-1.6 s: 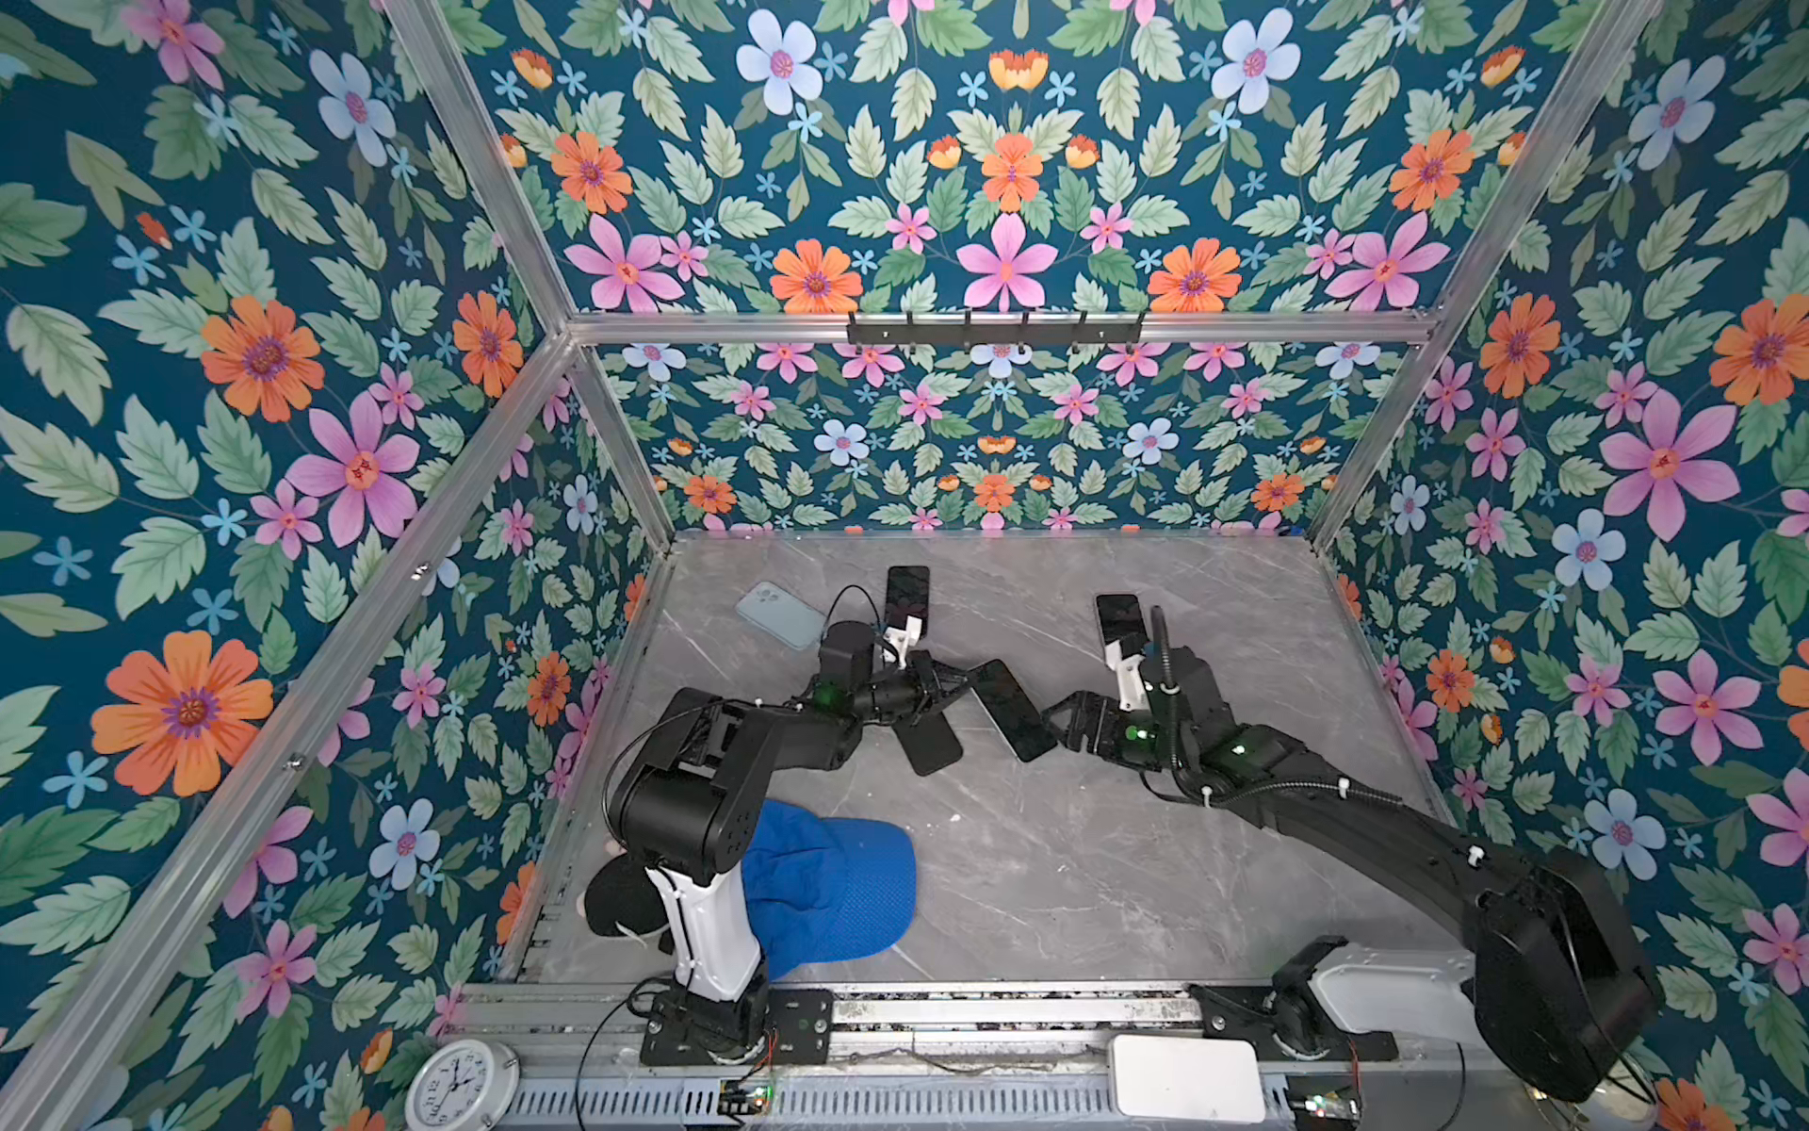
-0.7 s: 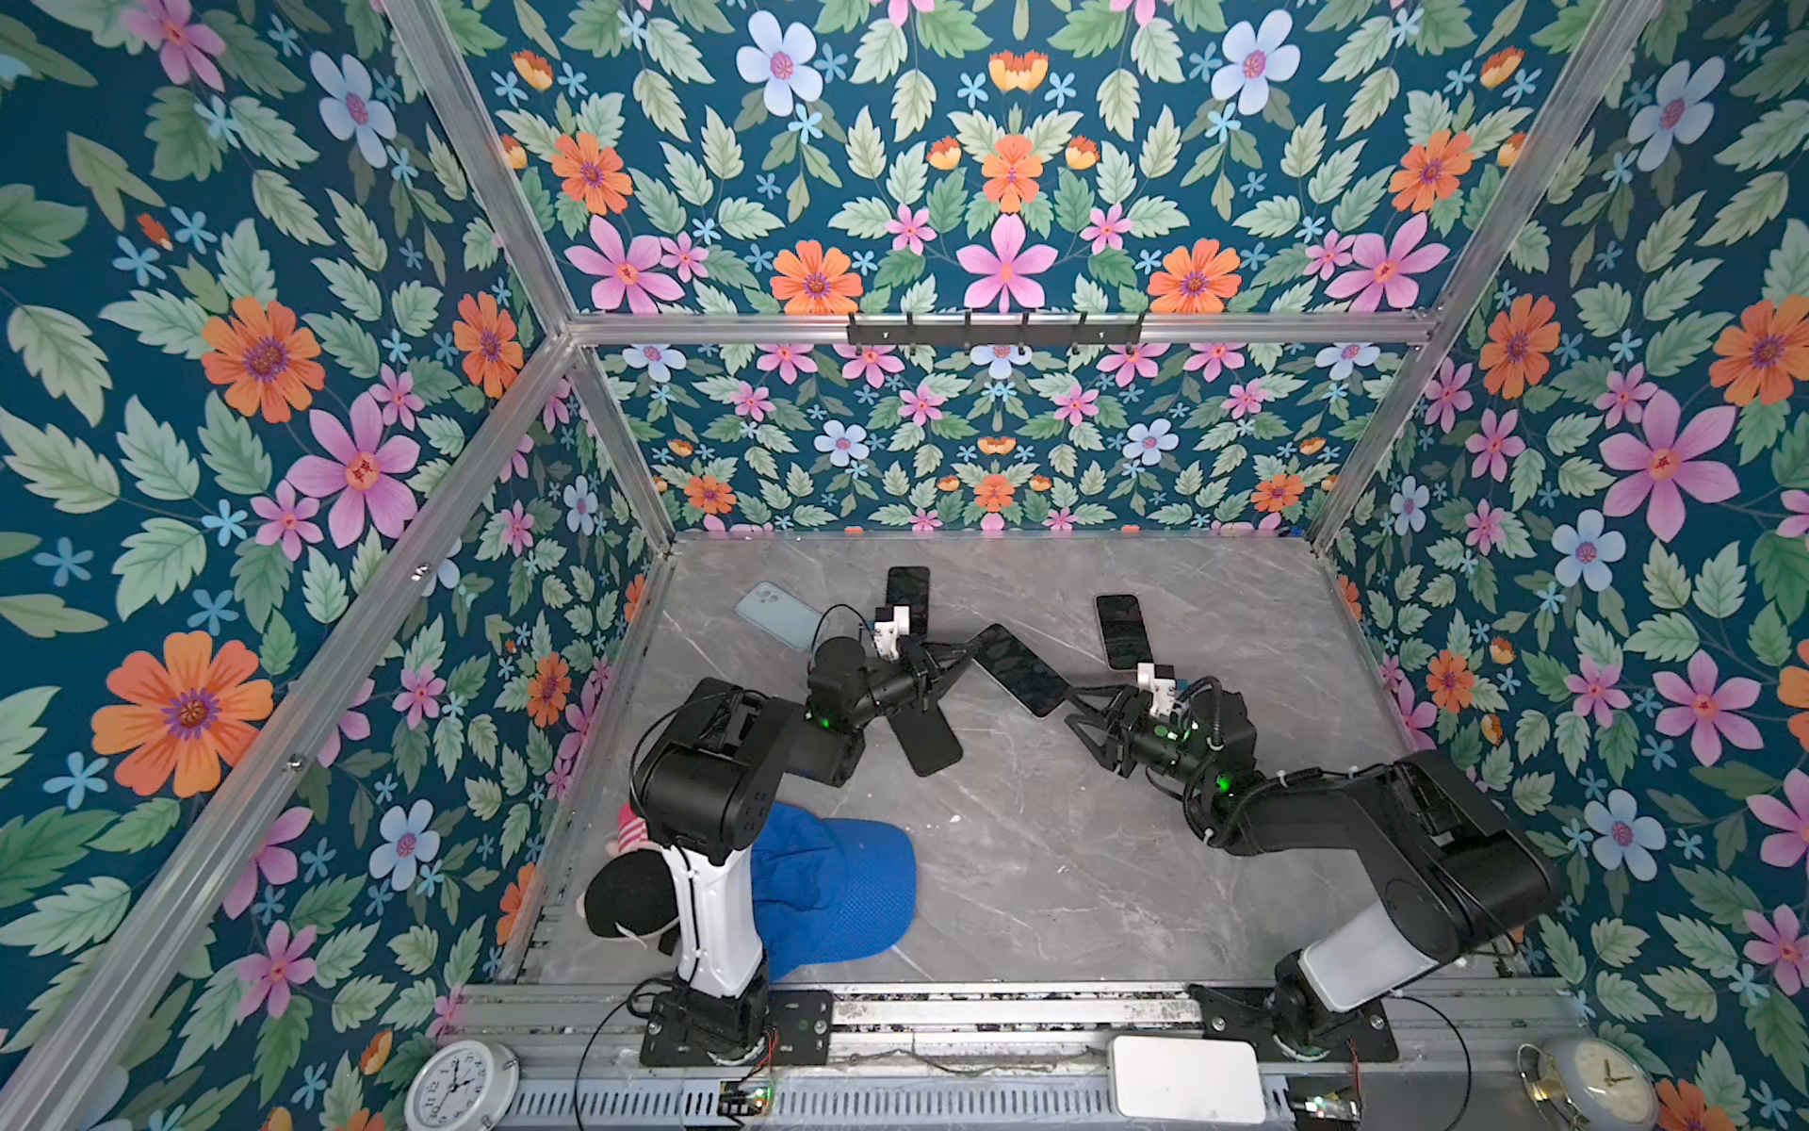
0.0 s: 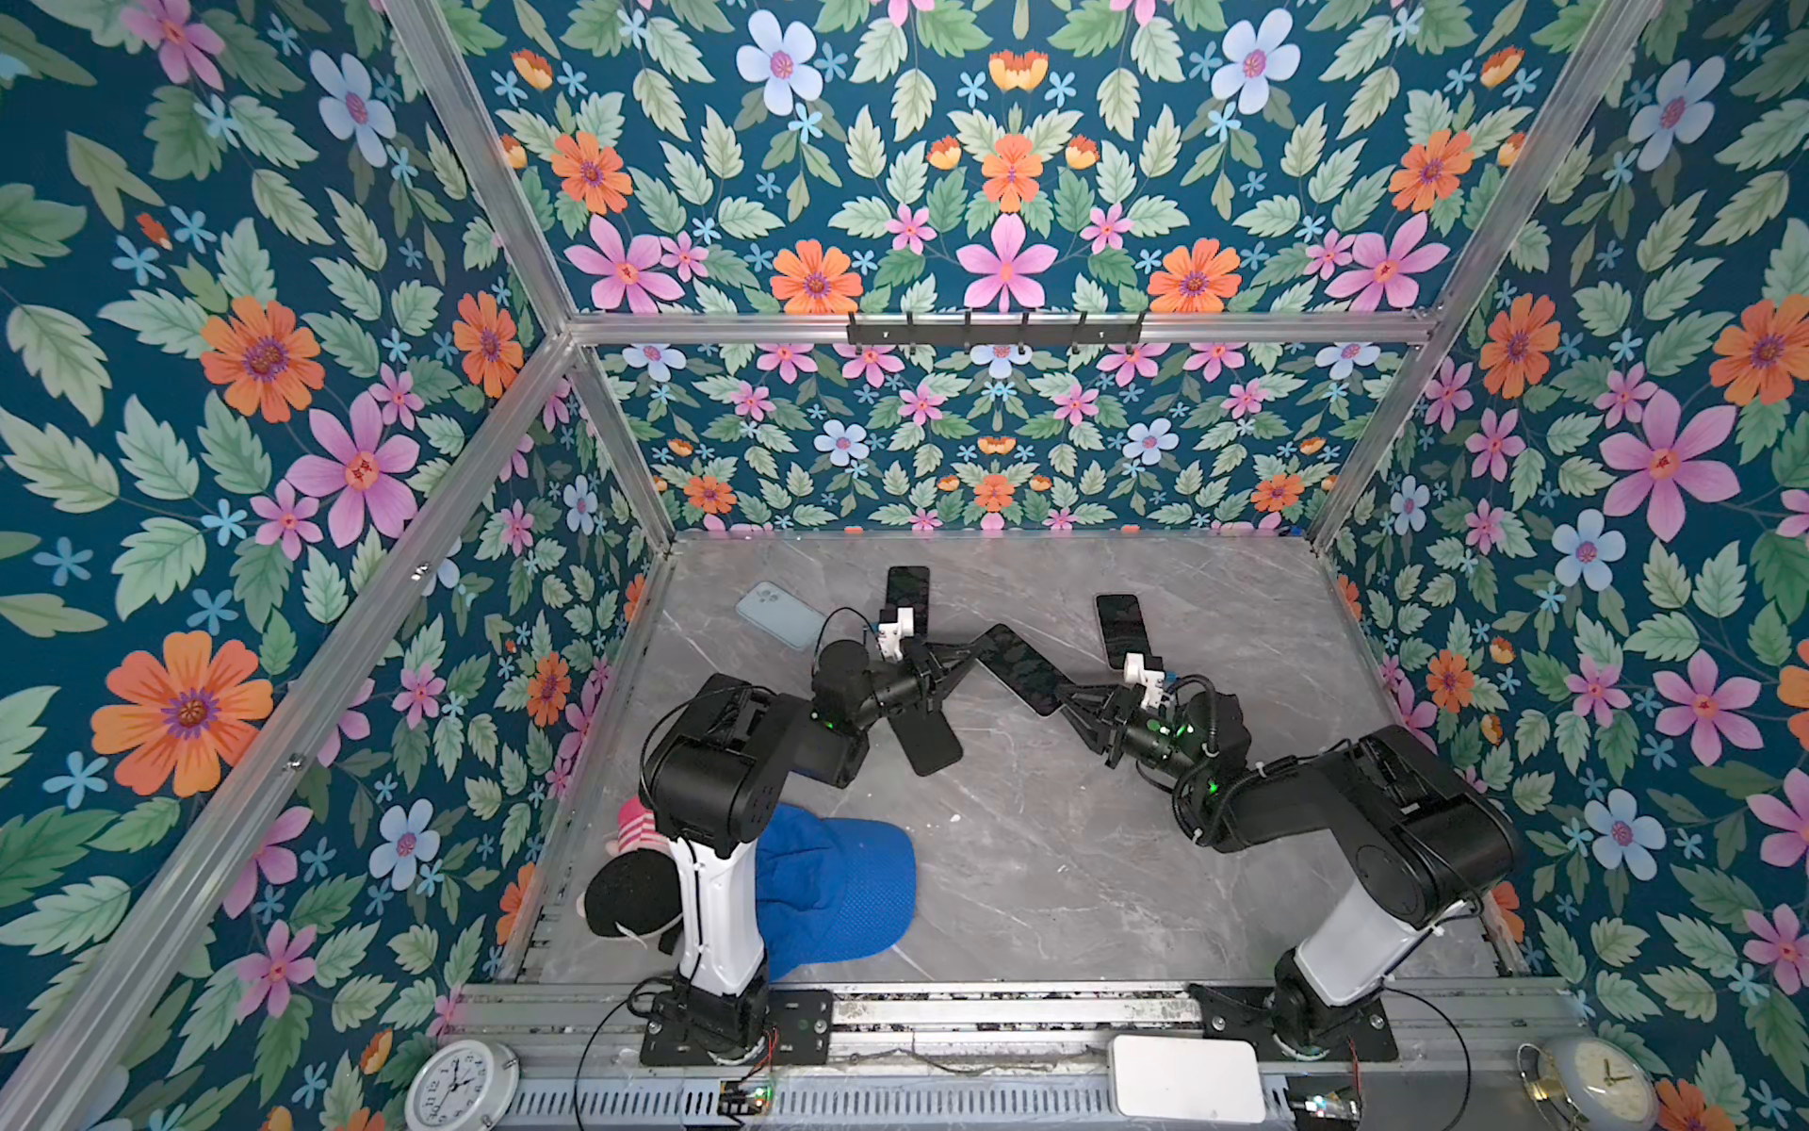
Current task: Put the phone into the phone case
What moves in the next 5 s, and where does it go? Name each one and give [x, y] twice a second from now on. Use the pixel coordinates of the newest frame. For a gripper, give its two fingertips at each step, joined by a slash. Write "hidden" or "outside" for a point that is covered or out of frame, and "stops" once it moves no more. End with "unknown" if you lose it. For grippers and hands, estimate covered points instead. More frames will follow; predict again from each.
black smartphone: [1023, 670] [1026, 678] [1025, 688] [1006, 710] [995, 729] [995, 732] [1001, 749] [1001, 766] [995, 769] stops
black phone case: [919, 724] [919, 724] [919, 724] [919, 724] [919, 724] [941, 744] [972, 772] stops
robot's left gripper: [977, 649]/[978, 647] [976, 655]/[977, 646] [927, 660]/[937, 644] [869, 666]/[894, 649] [882, 681]/[906, 665] [903, 704]/[925, 691] [920, 741]/[942, 727] stops
robot's right gripper: [1057, 689]/[1056, 698] [1059, 692]/[1058, 695] [1061, 704]/[1061, 707] [1039, 719]/[1040, 722] [1028, 735]/[1029, 738] [1028, 738]/[1029, 741] [1036, 753]/[1037, 756] [1037, 770]/[1039, 773] [1027, 772]/[1028, 775] stops

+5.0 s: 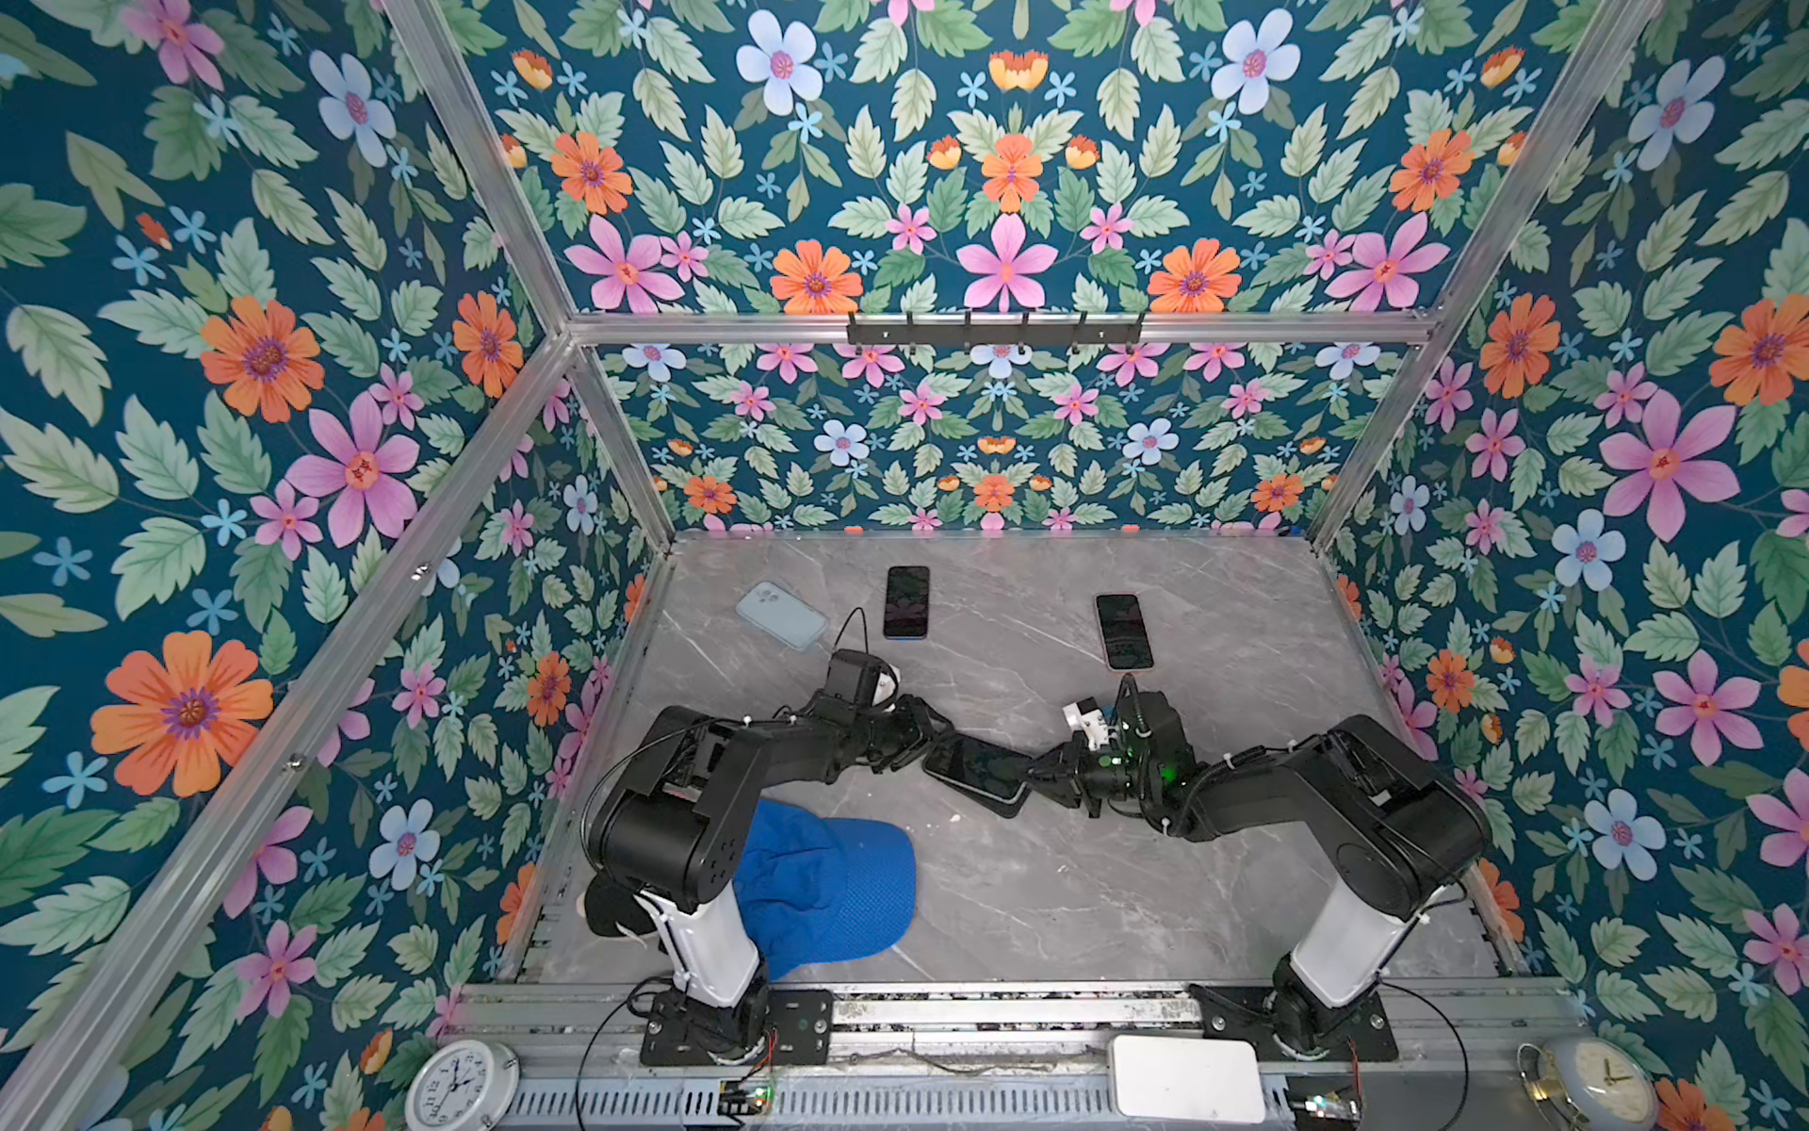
robot's left gripper: [933, 745]/[952, 730] [930, 744]/[950, 729] [931, 746]/[950, 731] [928, 750]/[948, 734] [924, 755]/[945, 741] [928, 754]/[944, 743] [932, 754]/[944, 746] [929, 751]/[946, 741] [913, 777]/[939, 764] [946, 784]/[968, 772] [968, 767]/[982, 759]
robot's right gripper: [1016, 774]/[1017, 777] [1015, 778]/[1017, 781] [1014, 784]/[1023, 797] [1012, 789]/[1031, 806] [1014, 800]/[1031, 813] [1017, 811]/[1024, 816] [1015, 817]/[1017, 819] [1011, 818]/[1016, 821] [1026, 789]/[1041, 794] [1020, 771]/[1038, 774] [1028, 790]/[1043, 792]

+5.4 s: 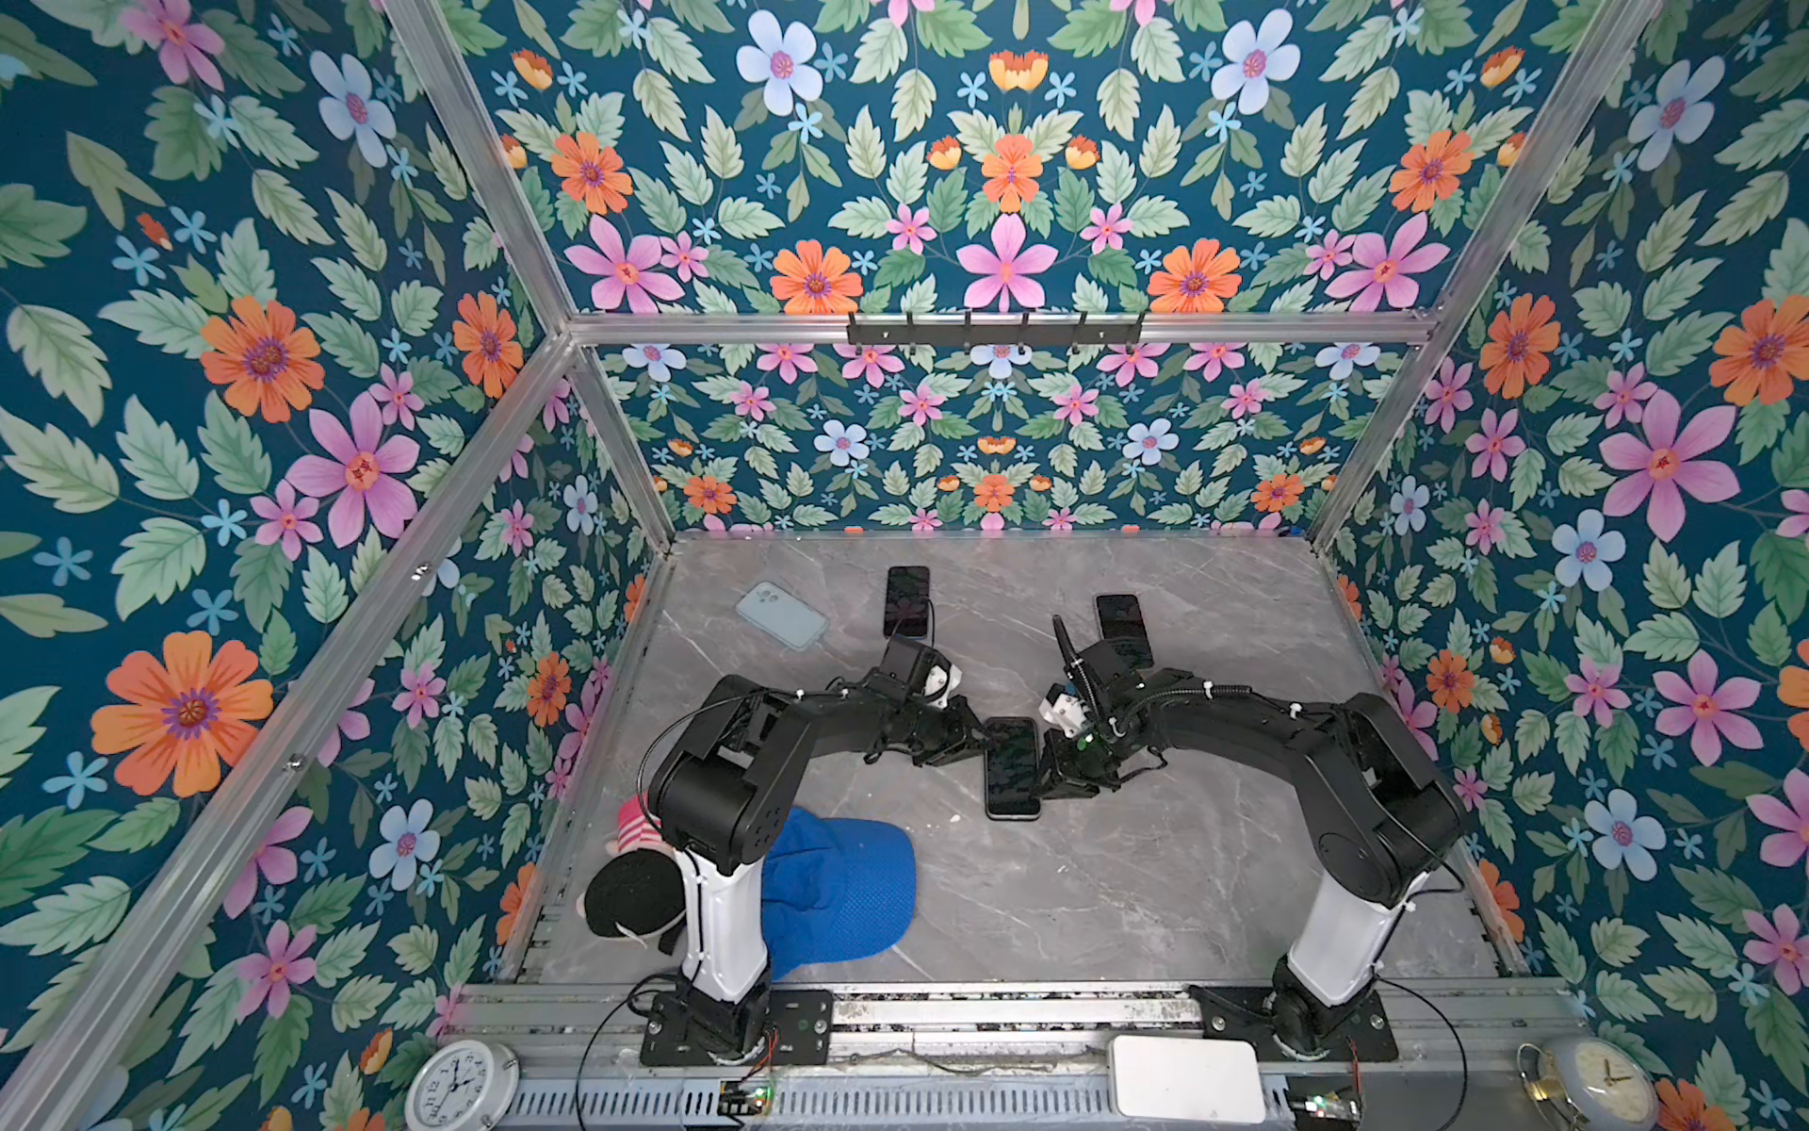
robot's left gripper: [983, 748]/[993, 743] [969, 775]/[982, 770] [980, 802]/[998, 799] stops

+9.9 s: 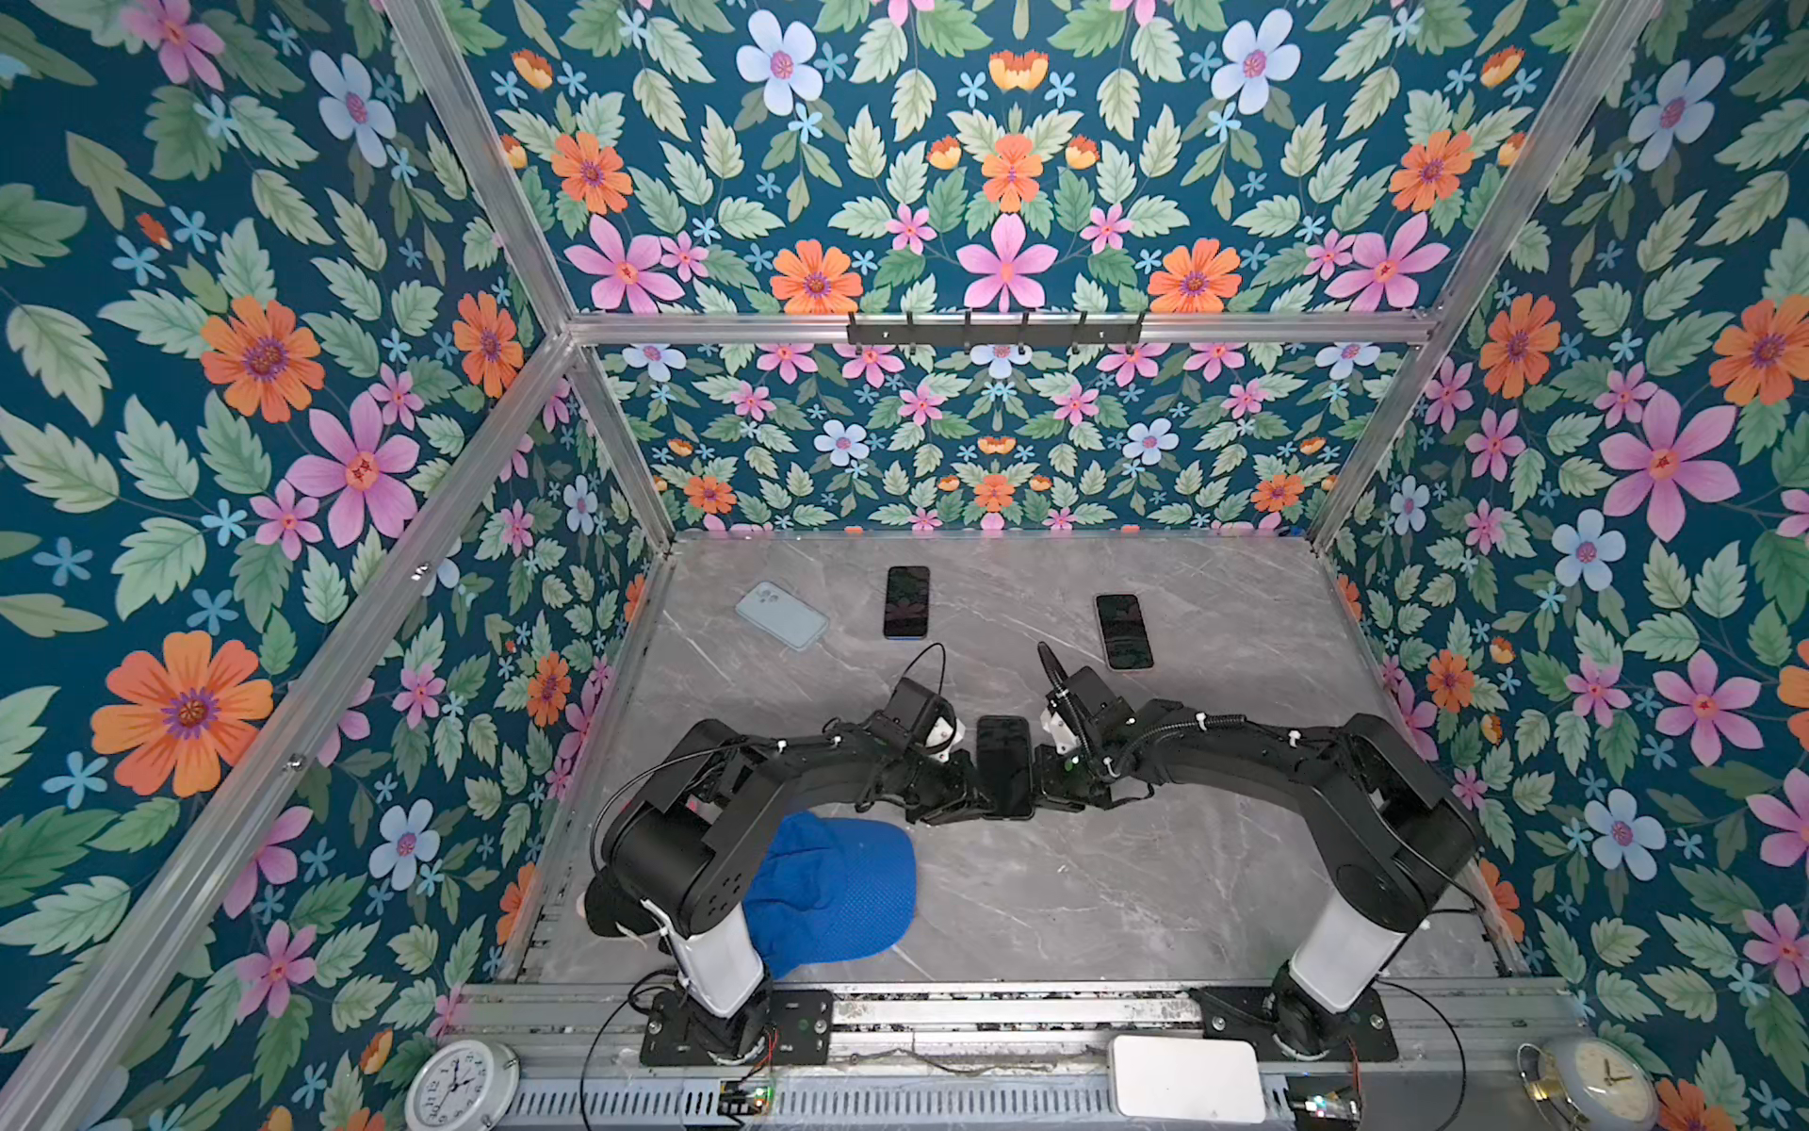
robot's left gripper: [985, 815]/[998, 809] [986, 812]/[996, 808] [983, 812]/[995, 808] [993, 811]/[1003, 806] [994, 811]/[1004, 806] [994, 811]/[1004, 807] [981, 792]/[996, 787] [938, 773]/[967, 762] [917, 778]/[956, 763] stops
robot's right gripper: [1029, 806]/[1030, 806] [1025, 793]/[1026, 793] [1040, 798]/[1054, 801] [1032, 802]/[1043, 805] [1039, 803]/[1042, 804] [1042, 801]/[1043, 802] [1042, 795]/[1053, 797] [1010, 767]/[1057, 771] [993, 769]/[1052, 769] stops

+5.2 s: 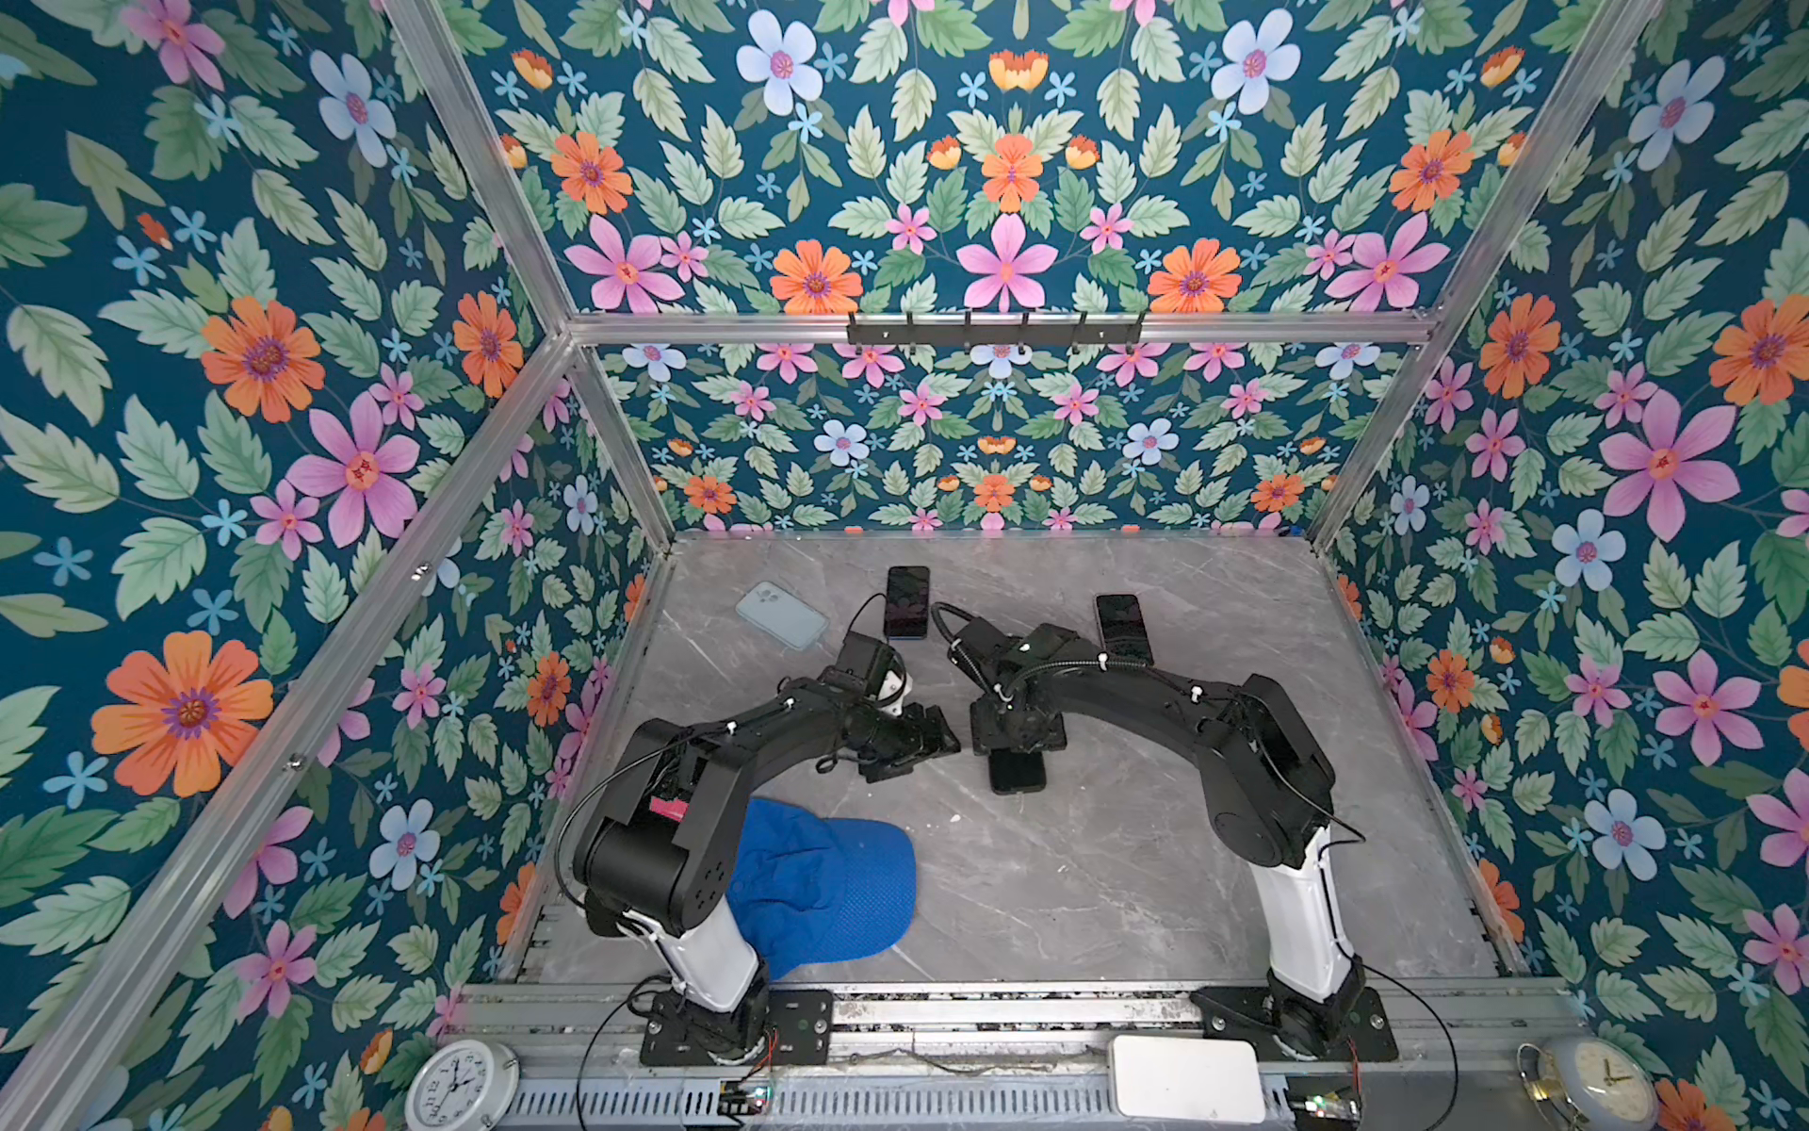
black smartphone: [1015, 744] [1066, 656] [1068, 642] stops
black phone case: [1015, 744] [1066, 656] [1068, 642] stops
robot's left gripper: [915, 766]/[959, 748] [935, 708]/[977, 691] [940, 701]/[981, 683] [939, 705]/[980, 686] [937, 707]/[976, 689] [935, 707]/[974, 688] [933, 706]/[972, 687] [931, 706]/[971, 687] [910, 692]/[950, 674] [854, 654]/[889, 633] [865, 607]/[891, 588]
robot's right gripper: [991, 743]/[1041, 740] [1044, 655]/[1091, 654] [1050, 642]/[1094, 639] [1051, 637]/[1094, 635] [1051, 640]/[1094, 637] [1048, 636]/[1091, 634] [1047, 637]/[1092, 636] [1043, 637]/[1096, 634] [1041, 624]/[1095, 620] [973, 626]/[1020, 626] [952, 599]/[994, 604]

